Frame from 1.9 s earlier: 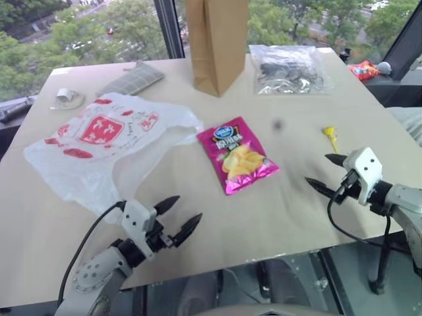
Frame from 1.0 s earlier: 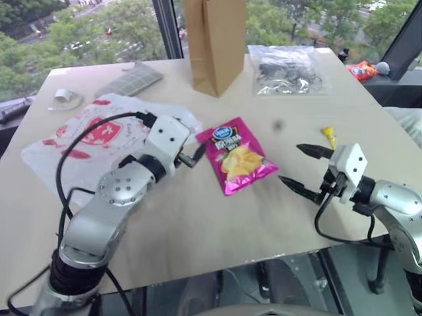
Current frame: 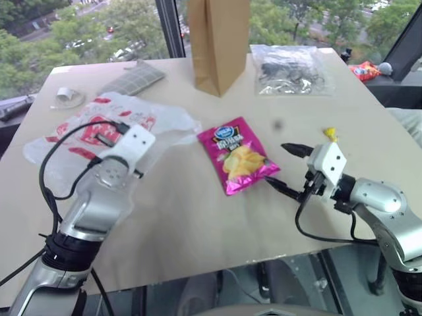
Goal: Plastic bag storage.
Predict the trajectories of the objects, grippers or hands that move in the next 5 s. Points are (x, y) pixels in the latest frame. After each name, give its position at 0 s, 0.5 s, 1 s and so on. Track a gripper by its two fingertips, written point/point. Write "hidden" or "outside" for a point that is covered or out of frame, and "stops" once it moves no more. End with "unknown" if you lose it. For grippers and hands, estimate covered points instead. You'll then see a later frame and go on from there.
white plastic bag with red print: (107, 145) (109, 142) (111, 139) (114, 138) (117, 138) (119, 138) (122, 139) (141, 138) (166, 137) (172, 134) (173, 132)
pink bag of chips: (237, 155) (229, 153) (221, 150) (212, 149) (208, 148) (208, 147) (217, 155) (218, 150) (207, 140) (196, 130) (186, 123)
left gripper: (124, 140)/(130, 143) (118, 128)/(123, 130) (112, 116)/(117, 117) (114, 111)/(118, 112) (121, 110)/(125, 112) (126, 109)/(130, 111) (141, 104)/(144, 106) (170, 100)/(173, 102) (192, 102)/(195, 104) (202, 110)/(205, 112) (204, 112)/(206, 115)
right gripper: (264, 176)/(281, 145) (252, 168)/(264, 151) (241, 159)/(248, 157) (230, 154)/(233, 158) (230, 156)/(233, 158) (233, 155)/(236, 157) (246, 159)/(248, 160) (246, 153)/(249, 154) (232, 139)/(234, 139) (221, 127)/(224, 127) (207, 118)/(210, 117)

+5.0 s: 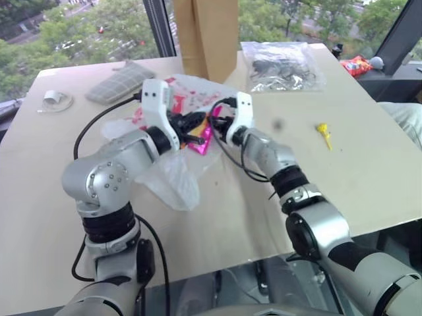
white plastic bag with red print: (173, 132) (180, 132) (185, 132) (185, 132) (183, 132) (183, 132) (183, 132) (181, 132) (179, 133) (178, 134) (177, 130)
pink bag of chips: (186, 123) (190, 126) (193, 128) (193, 126) (191, 126) (189, 128) (188, 130) stops
yellow lollipop: (325, 135) (328, 135) (330, 135) (329, 134) (304, 132) hidden hidden hidden hidden hidden hidden
left gripper: (204, 112)/(206, 115) (203, 106)/(206, 108) (201, 99)/(204, 102) (200, 94)/(203, 97) (198, 93)/(201, 95) (195, 94)/(198, 96) (193, 95)/(195, 97) (194, 97)/(196, 99) (163, 135)/(170, 141) (133, 199)/(146, 211) (182, 180)/(190, 186)
right gripper: (207, 118)/(210, 117) (240, 122)/(258, 113) (307, 123)/(331, 115) (330, 140)/(336, 138) (305, 142)/(308, 139) (243, 146)/(250, 137) (181, 151)/(192, 135) (229, 136)/(252, 119) (241, 131)/(256, 122) (247, 128)/(250, 127) (251, 127)/(255, 125)

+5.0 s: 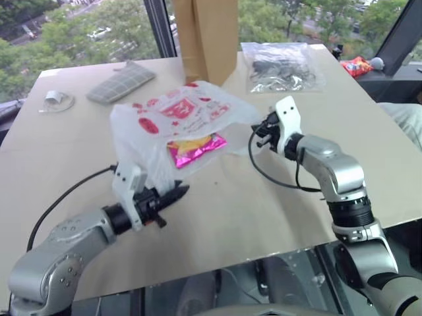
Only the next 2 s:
white plastic bag with red print: (177, 130) (201, 79) (223, 103) (245, 127) (253, 138)
pink bag of chips: (187, 131) (208, 100) (229, 112) (251, 125) (259, 130)
left gripper: (182, 180)/(190, 186) (120, 22)/(124, 26) (149, 71)/(153, 74) (179, 121)/(183, 122) (183, 151)/(196, 155)
right gripper: (251, 127)/(255, 125) (294, 35)/(297, 32) (298, 92)/(305, 89) (302, 149)/(313, 146) (305, 180)/(319, 172)

